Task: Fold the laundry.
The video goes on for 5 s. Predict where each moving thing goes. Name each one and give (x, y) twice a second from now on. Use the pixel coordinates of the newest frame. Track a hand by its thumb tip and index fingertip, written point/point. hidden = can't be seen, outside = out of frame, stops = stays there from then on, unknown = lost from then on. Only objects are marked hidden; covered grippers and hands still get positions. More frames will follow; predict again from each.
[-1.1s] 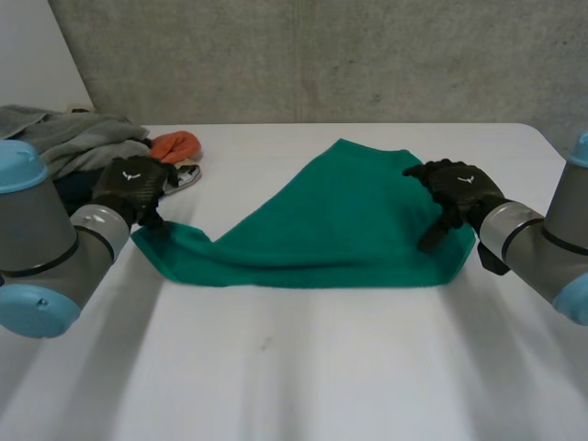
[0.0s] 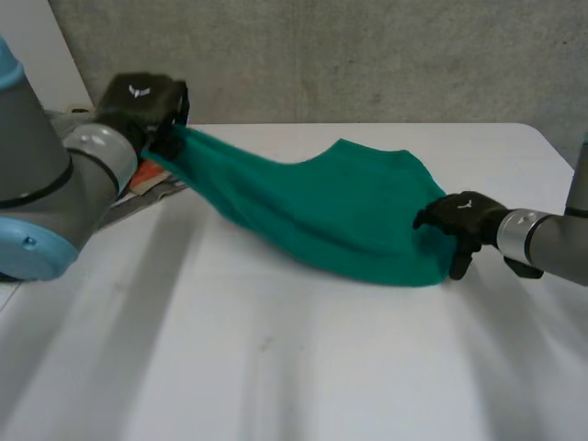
green towel: (331, 207) (295, 218) (259, 230) (272, 230) (260, 166) (274, 148) (302, 184) (331, 220) (323, 183) (315, 146) (307, 108)
left robot hand: (175, 150)/(184, 124) (183, 84)/(186, 64) (191, 18)/(188, 5) (204, 39)/(195, 26) (160, 78)/(163, 51) (148, 113)/(155, 89) (158, 152)/(164, 130) (168, 191)/(173, 172) (154, 148)/(157, 130) (141, 105)/(142, 89) (127, 62)/(126, 48)
right robot hand: (455, 277)/(414, 227) (377, 286)/(345, 221) (300, 296)/(277, 216) (342, 232)/(300, 167) (408, 132)/(398, 108) (454, 127)/(448, 100) (441, 189)/(438, 159) (428, 251)/(428, 219) (461, 191)/(459, 160) (494, 131)/(490, 102) (527, 71)/(521, 44)

